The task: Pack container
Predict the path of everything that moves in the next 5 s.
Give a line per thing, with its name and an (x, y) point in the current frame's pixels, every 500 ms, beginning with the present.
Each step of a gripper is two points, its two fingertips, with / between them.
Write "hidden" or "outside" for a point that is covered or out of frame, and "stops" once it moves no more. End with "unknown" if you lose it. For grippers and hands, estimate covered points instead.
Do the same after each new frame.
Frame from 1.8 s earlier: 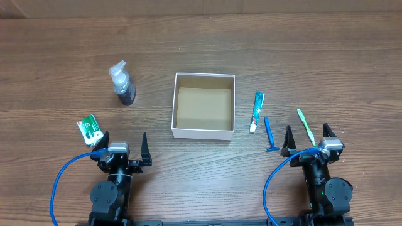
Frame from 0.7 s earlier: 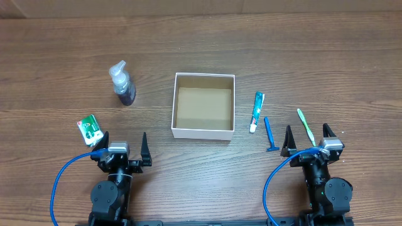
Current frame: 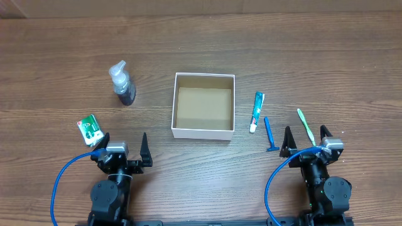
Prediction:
clear pump bottle with dark liquid: (123, 84) (123, 84) (123, 84) (123, 84) (123, 84) (123, 84) (123, 84) (125, 84) (166, 68) (211, 72) (223, 84)
robot's left gripper: (110, 134)/(144, 134) (86, 119)/(129, 118) (97, 108)/(136, 107) (97, 108)/(136, 107) (97, 108)/(136, 107) (82, 87)/(122, 81) (93, 75)/(126, 69) (116, 80)/(141, 79) (123, 80)/(133, 80) (205, 67)/(217, 68) (219, 81)/(231, 82)
robot's right gripper: (288, 128)/(320, 127) (302, 111)/(338, 118) (290, 116)/(323, 123) (298, 109)/(333, 117) (299, 110)/(334, 118) (299, 112)/(333, 120) (296, 113)/(331, 121) (296, 113)/(331, 121) (298, 113)/(332, 121) (310, 113)/(343, 126) (309, 113)/(342, 126)

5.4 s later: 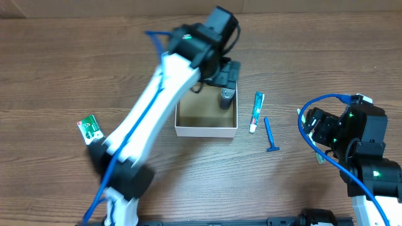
green and white soap packet: (90, 130) (90, 130) (91, 130) (102, 115) (158, 73) (200, 97) (192, 100) stops
blue razor: (270, 134) (270, 134) (270, 134) (270, 134) (270, 134) (270, 134) (270, 134) (270, 134) (270, 134) (274, 135) (281, 136)
robot's left gripper: (198, 77)/(231, 80) (56, 123)/(84, 98) (80, 138)/(104, 119) (92, 134)/(101, 128) (172, 75)/(185, 76) (195, 93)/(207, 94) (175, 72)/(208, 75) (68, 72)/(105, 55) (66, 75)/(103, 57) stops
robot's right gripper: (309, 113)/(342, 126) (309, 113)/(342, 126) (309, 113)/(342, 126) (309, 113)/(342, 126) (307, 114)/(340, 126) (306, 114)/(339, 126) (301, 108)/(329, 116) (268, 112)/(278, 113) (272, 126)/(298, 129) (269, 138)/(292, 139) (280, 137)/(281, 137)

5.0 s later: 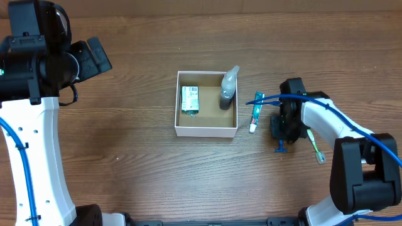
blue razor: (281, 136) hidden hidden (209, 121) stops
teal toothpaste tube: (257, 112) hidden hidden (257, 112) (257, 112) (258, 112) (259, 113) (265, 113) (273, 100) (263, 80) (204, 103)
robot's right gripper: (280, 137)/(281, 137) (234, 104)/(234, 103) (200, 114)/(214, 93) (279, 63)/(318, 67) (257, 105)/(285, 112) (254, 108)/(282, 114) (254, 113)/(281, 119) (263, 115)/(274, 117) (268, 116)/(269, 116) (261, 72)/(262, 72) (202, 107)/(204, 104)

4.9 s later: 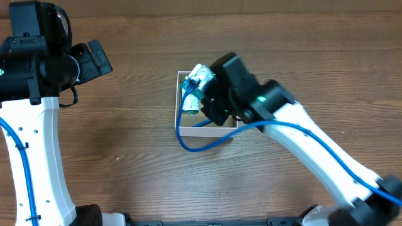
teal toothpaste tube: (204, 95) (205, 122) stops
green toothbrush: hidden (311, 136) (311, 136) (311, 136) (312, 136) (312, 135) (283, 125) (244, 112) (210, 100) stops
robot's left gripper: (67, 78)/(104, 61) (67, 78)/(104, 61) (67, 79)/(104, 61) (67, 80)/(105, 62) (67, 80)/(105, 63) (67, 82)/(105, 65) (67, 82)/(105, 65) (67, 82)/(105, 65) (67, 82)/(105, 65) (107, 62)/(149, 60) (87, 129)/(130, 126)
robot's right gripper: (206, 101)/(206, 101) (202, 112)/(214, 97) (323, 72)/(359, 75) (310, 122)/(340, 129) (302, 133)/(327, 138) (310, 134)/(316, 136) (314, 125)/(315, 126) (216, 90)/(218, 89) (207, 84)/(236, 62) (316, 37)/(357, 45) (318, 129)/(357, 140)

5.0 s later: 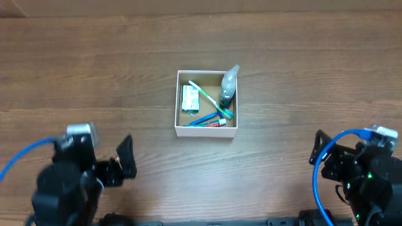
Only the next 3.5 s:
robot's left gripper: (89, 139)/(130, 136) (96, 173)/(132, 166) (95, 173)/(132, 166) (95, 173)/(132, 166) (107, 151)/(143, 154) (114, 131)/(148, 136) stops
robot's right gripper: (318, 133)/(356, 144) (317, 134)/(354, 147) (304, 128)/(340, 131) (289, 127)/(323, 126) stops

